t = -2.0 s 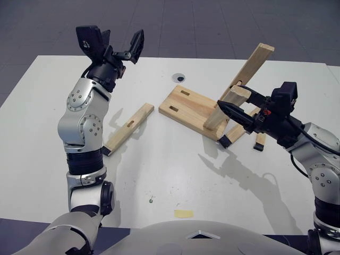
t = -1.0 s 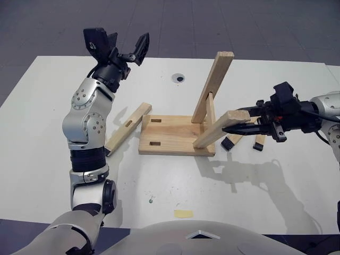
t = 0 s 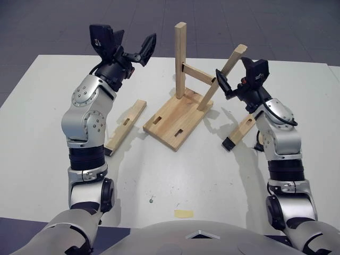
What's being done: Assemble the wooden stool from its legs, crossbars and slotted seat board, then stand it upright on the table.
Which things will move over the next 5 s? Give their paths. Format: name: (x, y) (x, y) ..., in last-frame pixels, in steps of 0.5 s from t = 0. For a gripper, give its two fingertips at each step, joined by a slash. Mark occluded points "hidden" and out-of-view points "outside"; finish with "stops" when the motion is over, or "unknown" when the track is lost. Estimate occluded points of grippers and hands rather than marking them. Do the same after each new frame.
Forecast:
short wooden crossbar: (262, 134) hidden hidden (262, 134) (262, 134) (262, 134) (262, 134) (263, 134) (274, 123) (260, 75) (201, 35)
left gripper: (124, 30)/(156, 33) (123, 51)/(153, 56) (122, 72)/(150, 78) (124, 84)/(149, 96) (132, 102)/(154, 118) (157, 108)/(171, 131) (143, 82)/(165, 101) (128, 64)/(156, 79) (117, 51)/(146, 59) (133, 20)/(157, 16) (179, 12)/(194, 5)
right gripper: (216, 69)/(242, 57) (218, 62)/(244, 58) (220, 55)/(246, 59) (243, 63)/(270, 71) (257, 68)/(284, 77) (265, 77)/(292, 85) (258, 113)/(283, 118) (254, 139)/(273, 141) (269, 128)/(279, 130) (255, 87)/(268, 84) (202, 57)/(217, 46)

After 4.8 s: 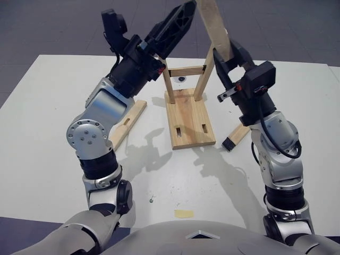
short wooden crossbar: (215, 28) (181, 47) (181, 50) (144, 82) (115, 106) (112, 106) (112, 109) (113, 109) (113, 109) (136, 124) (151, 133)
left gripper: (180, 8)/(194, 2) (178, 17)/(193, 10) (172, 21)/(182, 16) (136, 60)/(143, 59) (108, 90)/(114, 90) (105, 92)/(111, 91) (106, 95)/(112, 96) (98, 79)/(108, 79) (93, 50)/(114, 51) (105, 68)/(128, 68) (115, 102)/(135, 106)
right gripper: (214, 49)/(230, 39) (184, 68)/(197, 57) (182, 72)/(195, 62) (191, 77)/(215, 63) (197, 82)/(230, 65) (196, 85)/(231, 67) stops

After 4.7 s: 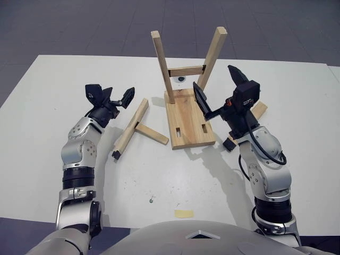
slotted wooden leg: (131, 129) (129, 128) (127, 128) (123, 129) (122, 130) (122, 130) (127, 132) (133, 134) stops
short wooden crossbar: (151, 133) (150, 132) (148, 133) (144, 135) (143, 137) (143, 138) (146, 136) (142, 126) (131, 116) stops
left gripper: (112, 87)/(134, 87) (118, 112)/(135, 119) (120, 127)/(134, 138) (117, 125)/(131, 138) (115, 127)/(127, 137) (116, 129)/(124, 137) (119, 134)/(126, 138) (122, 133)/(128, 134) (106, 118)/(115, 114) (109, 95)/(128, 94) (120, 72)/(148, 78)
right gripper: (194, 82)/(228, 65) (195, 84)/(230, 68) (196, 86)/(230, 71) (195, 88)/(229, 73) (194, 89)/(228, 74) (194, 90)/(228, 74) (194, 90)/(228, 74) stops

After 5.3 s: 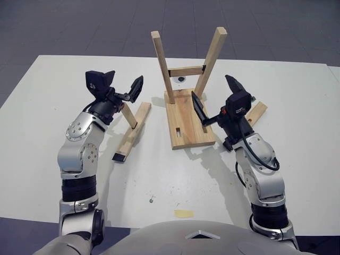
slotted wooden leg: (132, 132) (132, 131) (132, 131) (132, 131) (132, 131) (133, 131) (133, 131) (133, 99) (132, 60) (131, 21) (203, 73)
short wooden crossbar: (129, 115) (126, 114) (126, 114) (126, 114) (126, 114) (127, 114) (127, 113) (133, 85) (140, 49) (148, 13) (182, 70)
left gripper: (115, 71)/(143, 75) (112, 61)/(142, 65) (112, 39)/(144, 44) (112, 52)/(142, 57) (113, 66)/(140, 70) (114, 67)/(142, 70) (114, 98)/(140, 104) (116, 80)/(142, 88) (119, 46)/(144, 57) (121, 13)/(147, 26) (178, 82)/(190, 96)
right gripper: (192, 91)/(226, 75) (192, 91)/(225, 75) (191, 88)/(225, 72) (192, 87)/(226, 71) (192, 86)/(226, 70) (192, 87)/(226, 71) (189, 90)/(223, 75) (195, 76)/(222, 66) (202, 56)/(222, 53) (210, 36)/(222, 41) (207, 32)/(215, 39)

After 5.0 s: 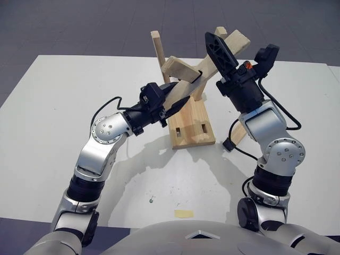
slotted wooden leg: (203, 73) (205, 79) (206, 82) (219, 88) (232, 94) (240, 99) (232, 101) (229, 101) stops
short wooden crossbar: (182, 70) (183, 75) (183, 81) (194, 89) (205, 98) (211, 106) (202, 112) (199, 110) stops
left gripper: (178, 82)/(190, 96) (179, 87)/(191, 101) (181, 90)/(192, 105) (169, 84)/(186, 100) (157, 77)/(179, 96) (146, 71)/(173, 93) (139, 65)/(167, 86) (127, 44)/(158, 63) (125, 47)/(157, 64) (124, 51)/(157, 67) (126, 56)/(158, 73)
right gripper: (207, 32)/(215, 39) (211, 55)/(218, 59) (211, 61)/(218, 63) (222, 69)/(231, 71) (233, 76)/(244, 79) (239, 84)/(252, 86) (226, 89)/(240, 91) (224, 93)/(241, 94) (247, 85)/(272, 90) (264, 83)/(293, 90) (253, 105)/(275, 110)

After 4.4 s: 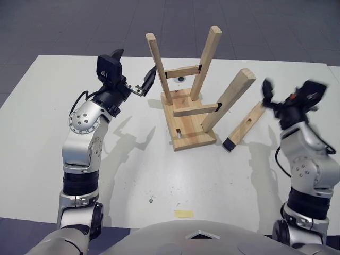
wooden stool seat with two joined legs: (186, 97) (186, 97) (186, 97) (186, 97) (186, 97) (186, 97) (186, 97) (186, 97) (186, 97) (184, 98) (175, 101)
slotted wooden leg: (228, 101) (228, 101) (228, 101) (228, 101) (228, 101) (228, 101) (228, 101) (228, 101) (227, 102) (220, 105) (190, 118)
short wooden crossbar: (197, 110) (197, 110) (197, 110) (197, 110) (197, 110) (197, 110) (197, 110) (197, 110) (196, 110) (189, 112) (160, 114)
slotted wooden leg: (245, 126) (246, 125) (247, 125) (259, 108) (247, 29) (191, 33) (164, 46) (148, 28) (126, 12) (117, 49) (107, 52)
left gripper: (123, 49)/(157, 66) (126, 55)/(158, 72) (129, 60)/(158, 78) (121, 45)/(153, 55) (138, 8)/(159, 9) (141, 0)/(155, 0) (142, 2)/(153, 0) (113, 2)/(126, 0) (79, 3)/(94, 3) (112, 15)/(122, 15) (101, 21)/(111, 22)
right gripper: (266, 79)/(297, 87) (255, 101)/(279, 106) (244, 122)/(261, 126) (250, 116)/(265, 118) (234, 38)/(260, 29) (194, 56)/(214, 38) (176, 77)/(193, 56) (194, 52)/(218, 35) (220, 28)/(254, 18) (228, 74)/(259, 69) (214, 67)/(237, 58)

